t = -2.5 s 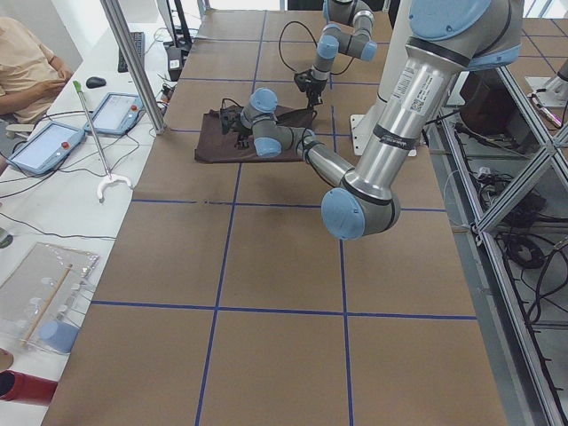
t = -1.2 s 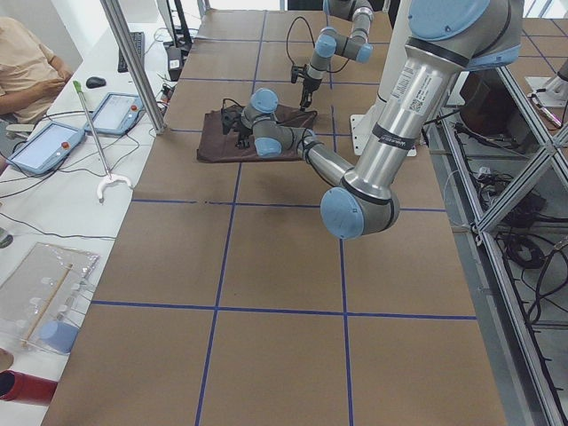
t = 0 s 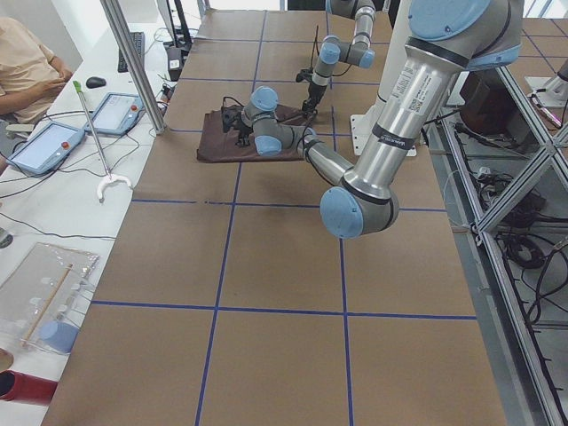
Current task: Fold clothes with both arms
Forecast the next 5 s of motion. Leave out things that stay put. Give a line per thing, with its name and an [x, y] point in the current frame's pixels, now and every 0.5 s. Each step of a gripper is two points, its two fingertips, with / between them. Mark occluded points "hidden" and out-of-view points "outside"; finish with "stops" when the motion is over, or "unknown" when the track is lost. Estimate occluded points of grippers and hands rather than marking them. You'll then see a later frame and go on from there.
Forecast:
robot's left gripper: [237, 144]/[236, 130] [237, 145]/[235, 131] [237, 146]/[235, 132] [237, 146]/[235, 132] [237, 146]/[236, 132] [246, 141]/[243, 127] [275, 138]/[271, 125] [309, 152]/[303, 141] [319, 156]/[313, 145] stops

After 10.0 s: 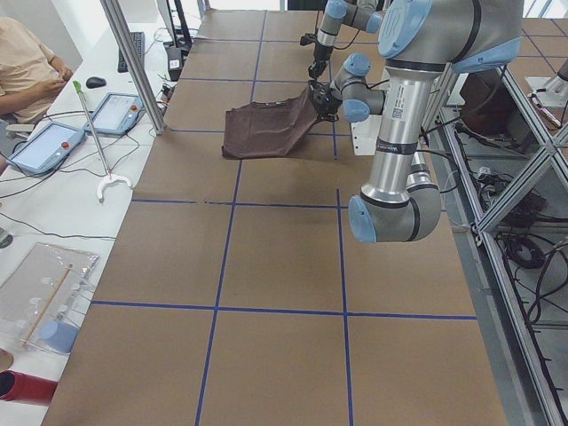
dark brown shirt: [268, 128] [261, 129] [255, 132] stops
robot's left gripper: [320, 120]/[319, 119] [284, 118]/[284, 118] [254, 124]/[254, 124] [230, 136]/[230, 136] [207, 149]/[206, 132] [220, 167]/[224, 147] [198, 207]/[212, 187] [190, 246]/[206, 222] [201, 286]/[218, 258] [230, 310]/[241, 279] [237, 311]/[245, 279]
robot's right gripper: [313, 87]/[313, 87] [280, 83]/[281, 83] [255, 87]/[255, 87] [238, 99]/[238, 99] [213, 93]/[221, 88] [222, 72]/[229, 65] [229, 36]/[232, 28] [238, 24]/[240, 16] [250, 17]/[252, 10] [265, 16]/[267, 9] [277, 16]/[277, 8]

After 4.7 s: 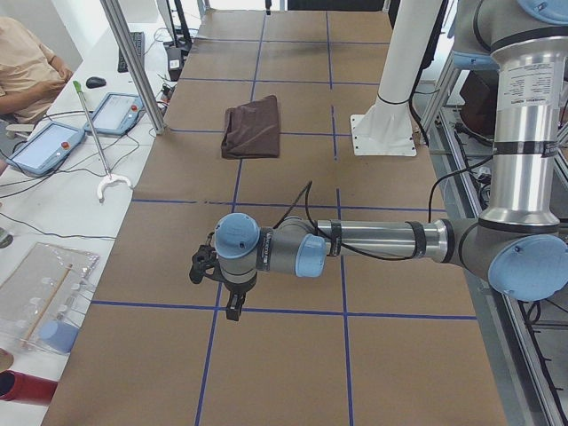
robot's left gripper: [236, 312]/[246, 280] [235, 307]/[244, 275] [237, 297]/[245, 265] [242, 304]/[248, 272] [261, 295]/[266, 265] [263, 299]/[268, 270] [257, 297]/[263, 267] [254, 298]/[259, 269] [255, 303]/[260, 273] [253, 306]/[259, 276] [248, 313]/[252, 281]

